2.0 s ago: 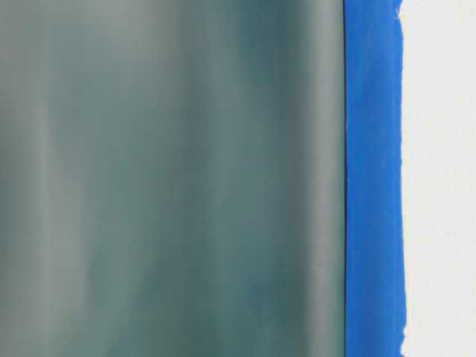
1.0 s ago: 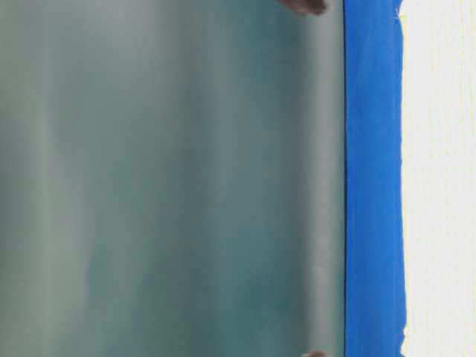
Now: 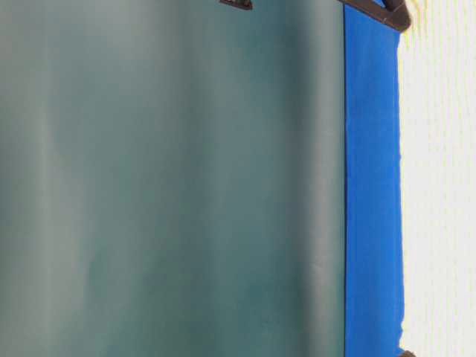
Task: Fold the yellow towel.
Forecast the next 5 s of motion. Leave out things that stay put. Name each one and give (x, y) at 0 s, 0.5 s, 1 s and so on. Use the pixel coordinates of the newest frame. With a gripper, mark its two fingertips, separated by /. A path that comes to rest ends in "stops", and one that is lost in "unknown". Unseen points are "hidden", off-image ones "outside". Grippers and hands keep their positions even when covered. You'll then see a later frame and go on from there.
yellow striped towel: (440, 178) (432, 179) (424, 179) (417, 180) (425, 174) (467, 165) (469, 171) stops
left gripper: (414, 355)/(409, 352) (394, 353)/(389, 350) (375, 352)/(368, 348) (355, 350)/(347, 347) outside outside outside outside outside outside outside
right gripper: (409, 25)/(404, 30) (392, 20)/(387, 25) (376, 14)/(370, 20) (359, 9)/(353, 14) outside outside outside outside outside outside outside

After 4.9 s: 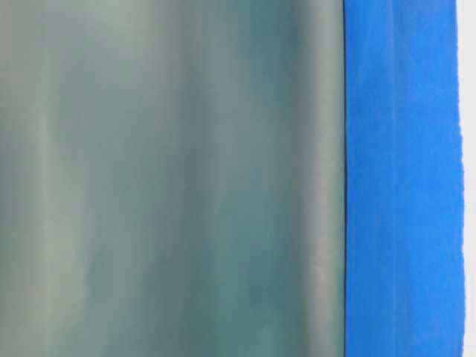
yellow striped towel: (469, 171) (469, 174) (453, 176) (411, 182) (408, 178) (400, 154) (392, 119) (384, 66) (389, 72) (401, 119) (410, 157)
left gripper: outside outside outside outside outside outside (345, 105)/(333, 100) (342, 5)/(325, 1) (361, 13)/(347, 13) (408, 83)/(395, 79) (450, 133)/(437, 126)
right gripper: outside outside outside outside (336, 11)/(331, 12) (304, 66)/(298, 69) (275, 113)/(270, 117) (272, 118)/(267, 124) (285, 122)/(280, 127) (291, 153)/(286, 158) (304, 180)/(299, 185)

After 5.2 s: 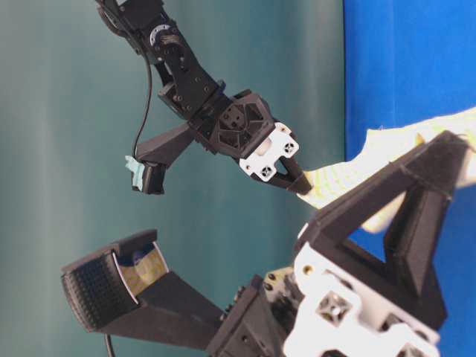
yellow striped towel: (413, 167) (424, 186) (430, 195) (430, 195) (430, 195) (430, 195) (430, 195) (427, 196) (425, 196) (417, 198) (424, 200)
left gripper: (463, 141)/(449, 134) (387, 212)/(367, 202) (350, 246)/(330, 236) (348, 248)/(332, 241) (345, 250)/(334, 246) (363, 237)/(355, 232) (382, 237)/(377, 231) (380, 236)/(376, 231) (375, 237)/(371, 232) (361, 242)/(356, 237) (382, 257)/(376, 251)
right gripper: (311, 188)/(306, 193) (287, 177)/(279, 182) (285, 165)/(276, 169) (303, 151)/(294, 155) (320, 137)/(311, 141) (360, 144)/(351, 149) (380, 147)/(373, 152) (379, 147)/(373, 152) (373, 149)/(367, 154) (354, 152)/(348, 157) (380, 148)/(373, 154)

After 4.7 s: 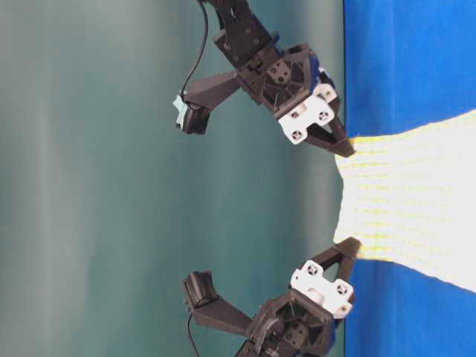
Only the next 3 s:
yellow striped towel: (415, 198) (431, 201) (446, 206) (453, 206) (455, 203) stops
left gripper: (359, 243)/(354, 238) (399, 267)/(392, 261) (441, 290)/(430, 282) (468, 301)/(457, 293) (475, 304)/(470, 296) (474, 314)/(467, 301) (468, 334)/(444, 310)
right gripper: (354, 152)/(348, 157) (400, 145)/(393, 152) (447, 135)/(438, 144) (472, 123)/(462, 132) (475, 116)/(471, 125) (473, 112)/(464, 122) (466, 107)/(433, 121)

